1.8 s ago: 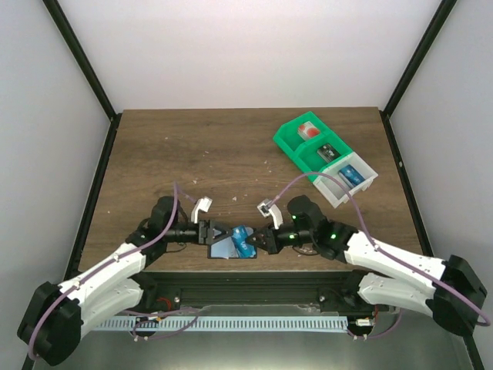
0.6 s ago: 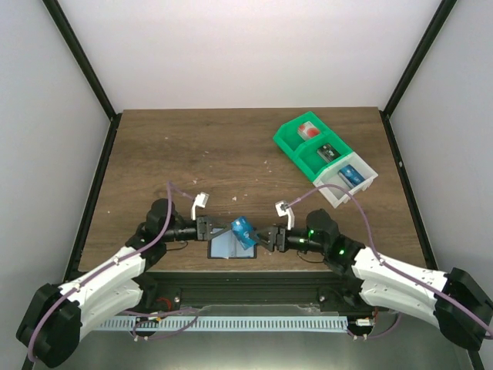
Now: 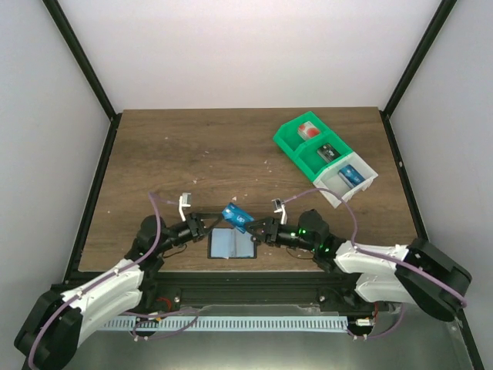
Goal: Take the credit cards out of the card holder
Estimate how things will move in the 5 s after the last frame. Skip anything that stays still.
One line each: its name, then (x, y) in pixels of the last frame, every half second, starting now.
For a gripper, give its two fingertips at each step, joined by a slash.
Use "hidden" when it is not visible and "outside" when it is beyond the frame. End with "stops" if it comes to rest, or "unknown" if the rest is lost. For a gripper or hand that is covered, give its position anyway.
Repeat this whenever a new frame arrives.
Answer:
blue credit card: (238, 217) (233, 211) (235, 206) (293, 170) (329, 168) (354, 169) (352, 171) (351, 173) stops
robot's left gripper: (222, 215)/(222, 215) (218, 212)/(218, 212) (215, 218)/(219, 211) (213, 215)/(225, 208) (211, 218)/(227, 216) (213, 219)/(229, 218) (214, 221)/(229, 220) (214, 222)/(229, 220) stops
robot's right gripper: (244, 226)/(247, 229) (239, 225)/(240, 227) (240, 219)/(240, 219) (292, 180)/(292, 180) (341, 170)/(341, 170) (355, 172)/(355, 173) (353, 174)/(353, 174) (350, 175)/(350, 175) (350, 172)/(351, 173) (353, 173)/(355, 177) (358, 165)/(363, 172)

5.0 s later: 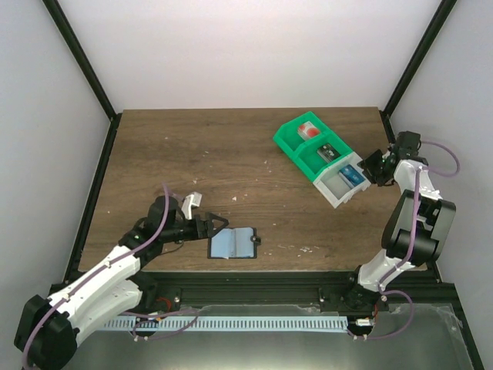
robot's left gripper: (213, 225)/(228, 222) (216, 230)/(230, 226) (217, 238)/(232, 233) (218, 242)/(232, 234) (219, 239)/(231, 233) (212, 238)/(225, 232) (216, 239)/(225, 235) (218, 239)/(225, 236) (217, 241)/(223, 238) stops
robot's right gripper: (359, 164)/(364, 172) (349, 160)/(356, 167) (286, 200)/(294, 204) (239, 244)/(247, 245) (250, 246)/(257, 246) (248, 243)/(254, 243) stops

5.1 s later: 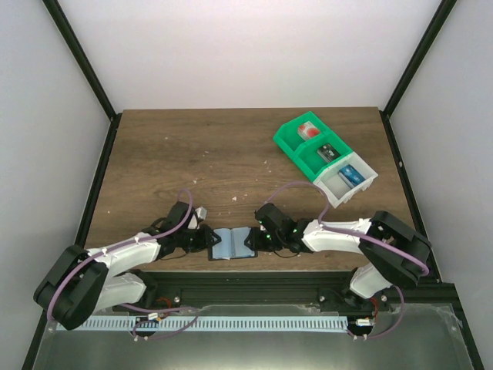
robot's left gripper: (217, 241)/(220, 239) (217, 240)/(221, 239) (217, 241)/(221, 239) (213, 239)/(222, 235) (207, 227)/(218, 222) (221, 233)/(228, 229) (224, 240)/(229, 237) (226, 239)/(230, 237) (229, 240)/(232, 238) (230, 242)/(232, 241) (231, 243)/(231, 243)
robot's right gripper: (245, 243)/(251, 244) (239, 242)/(246, 242) (233, 241)/(240, 241) (224, 238)/(232, 239) (219, 238)/(227, 239) (236, 237)/(241, 237) (244, 238)/(249, 238) (243, 239)/(247, 239) stops

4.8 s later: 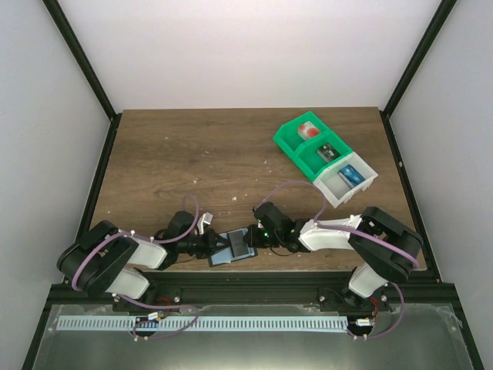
black credit card: (238, 244) (236, 244) (234, 244) (231, 244) (231, 244) (231, 244) (226, 241) (222, 231) (224, 223) (228, 227) (228, 229)
robot's left gripper: (231, 243)/(231, 243) (229, 243)/(229, 243) (225, 243)/(225, 243) (224, 243)/(224, 243) (224, 243)/(224, 243) (225, 242)/(227, 241) (224, 241)/(224, 241) (213, 226)/(213, 226) (218, 222)/(218, 222) (220, 226)/(220, 226) (221, 228)/(221, 228)
robot's right gripper: (244, 240)/(245, 240) (244, 240)/(245, 240) (245, 239)/(246, 240) (244, 240)/(248, 241) (237, 243)/(240, 243) (236, 243)/(239, 243) (236, 243)/(240, 243) (235, 232)/(240, 231) (244, 239)/(247, 230) (246, 237)/(248, 227) (239, 242)/(240, 231)

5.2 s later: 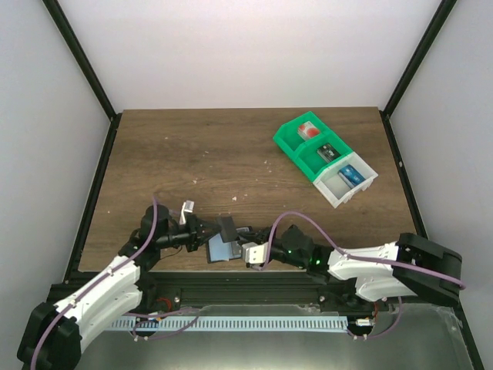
black credit card: (227, 229) (227, 228) (241, 203) (273, 176) (305, 158) (323, 148) (326, 151) stops
robot's left gripper: (221, 228)/(221, 228) (219, 229)/(220, 225) (216, 227)/(223, 213) (213, 222)/(225, 214) (207, 218)/(224, 213) (209, 219)/(225, 215) (211, 223)/(226, 219) (213, 226)/(227, 220) (213, 223)/(226, 218) stops
robot's right gripper: (238, 241)/(239, 234) (236, 234)/(236, 234) (249, 208)/(249, 208) (283, 180)/(283, 180) (313, 161)/(313, 161) (329, 150)/(329, 150) (337, 145)/(337, 145) stops

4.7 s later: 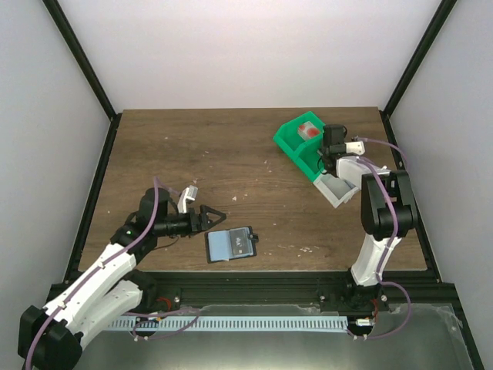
robot's left gripper: (212, 222)/(225, 217) (210, 222)/(223, 217) (209, 223)/(222, 217) (206, 226)/(221, 220) (208, 228)/(222, 221) (213, 236)/(222, 229) (213, 241)/(224, 233) (207, 244)/(220, 235) (211, 242)/(222, 233) (213, 237)/(224, 228) (214, 245)/(225, 235)
robot's right gripper: (334, 147)/(334, 147) (333, 148)/(334, 150) (333, 144)/(334, 150) (335, 148)/(337, 157) (333, 151)/(339, 160) (301, 185)/(307, 189) (264, 231)/(271, 232) (242, 252)/(250, 252) (241, 246)/(250, 246) stops

